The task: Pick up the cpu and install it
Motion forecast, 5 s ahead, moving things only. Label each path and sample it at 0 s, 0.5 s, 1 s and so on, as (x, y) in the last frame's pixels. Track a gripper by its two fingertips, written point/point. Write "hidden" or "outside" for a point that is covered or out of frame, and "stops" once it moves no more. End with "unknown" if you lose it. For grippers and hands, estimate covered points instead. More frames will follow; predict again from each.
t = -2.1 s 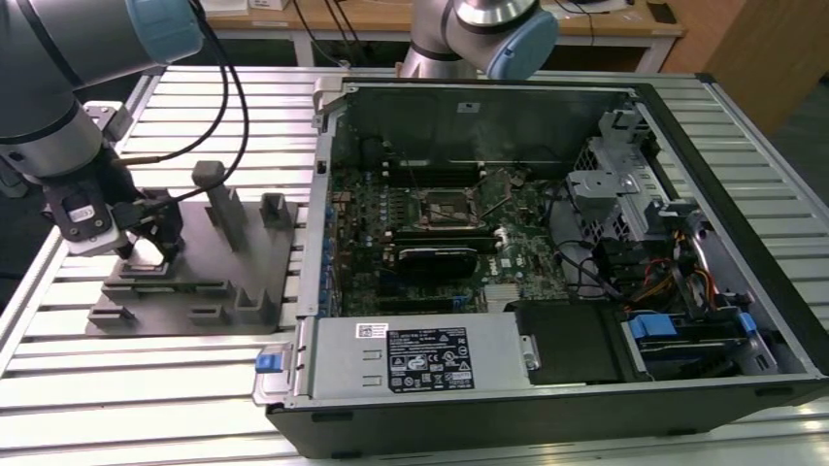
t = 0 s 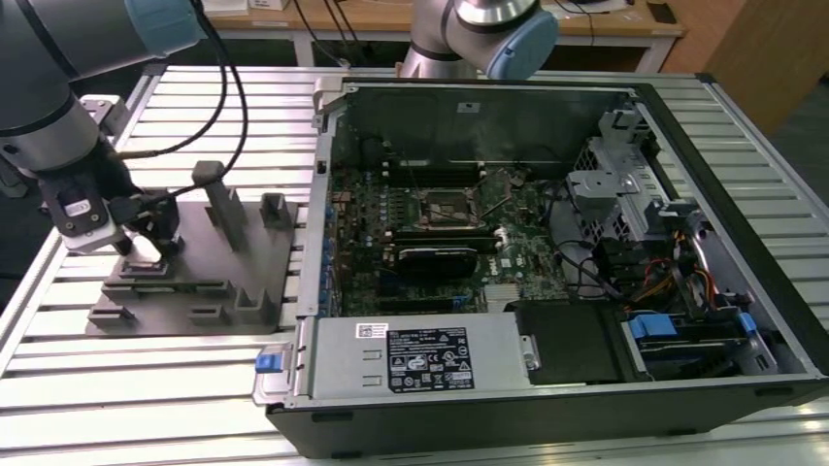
silver square CPU: (148, 250) (143, 244) (138, 239) (133, 233) (129, 228) (124, 222) (119, 216) (113, 210) (108, 202) (102, 193) (94, 184)
gripper: (173, 257)/(139, 256) (170, 252)/(136, 252) (166, 246)/(131, 246) (162, 241)/(126, 240) (158, 235)/(122, 235) (154, 229)/(117, 228) (150, 223)/(112, 222) (146, 218)/(108, 217) (142, 212)/(103, 211) (136, 204)/(96, 203) (131, 195)/(90, 194)

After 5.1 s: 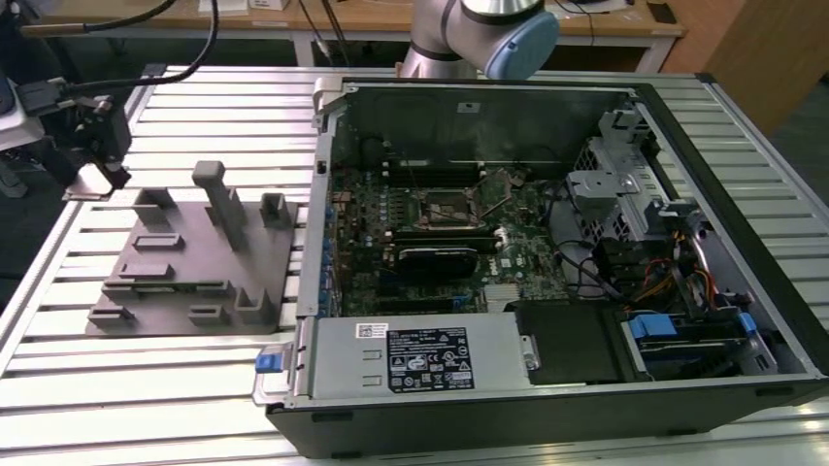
silver square CPU: (92, 183) (84, 173) (76, 164) (63, 147) (52, 134) (45, 126) (49, 124) (56, 124) (62, 124) (75, 124) (89, 124)
gripper: (129, 194)/(88, 193) (124, 185)/(82, 184) (117, 175)/(74, 174) (105, 158)/(60, 157) (98, 147)/(51, 146) (92, 139)/(45, 137) (92, 138)/(45, 137) (99, 138)/(51, 137) (107, 138)/(59, 137) (118, 138)/(71, 137) (131, 138)/(84, 137)

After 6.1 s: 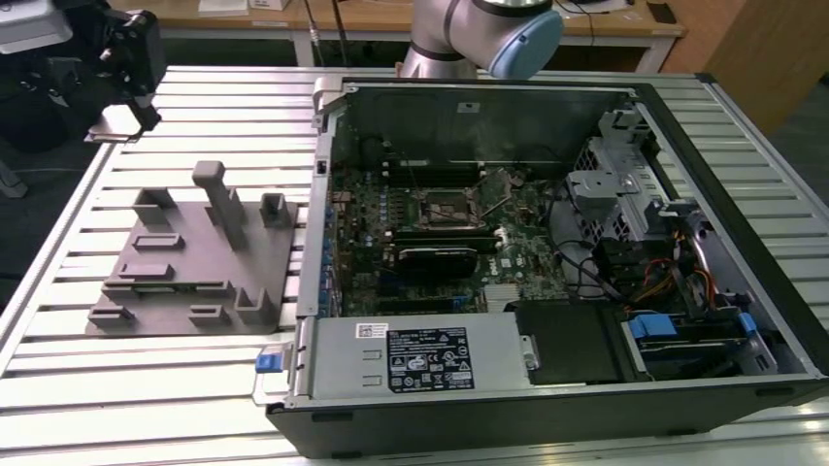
silver square CPU: (118, 124) (133, 124) (147, 123) (162, 123) (175, 123) (190, 123) (205, 123) (220, 123) (233, 123) (246, 123) (258, 123)
gripper: (158, 138)/(111, 137) (171, 138)/(124, 137) (185, 138)/(139, 137) (198, 138)/(152, 136) (211, 138)/(165, 136) (226, 137)/(180, 136) (241, 137)/(195, 136) (255, 137)/(209, 136) (266, 137)/(221, 136) (278, 137)/(232, 136) (288, 137)/(243, 136)

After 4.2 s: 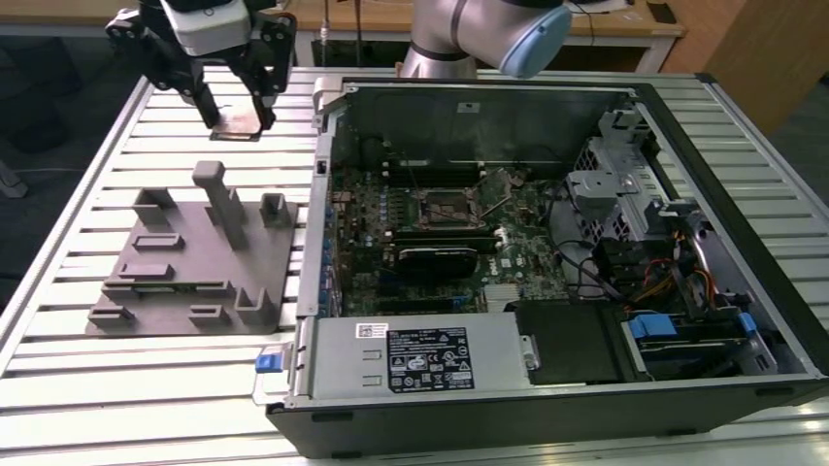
silver square CPU: (238, 123) (251, 123) (262, 123) (272, 123) (282, 123) (293, 122) (304, 122) (315, 122) (324, 122) (334, 122) (339, 122)
gripper: (271, 137)/(225, 136) (282, 137)/(237, 136) (292, 137)/(247, 136) (302, 137)/(257, 135) (313, 137)/(268, 135) (324, 136)/(279, 135) (333, 136)/(288, 135) (343, 136)/(298, 135) (352, 136)/(308, 135) (362, 136)/(317, 135) (373, 136)/(328, 135)

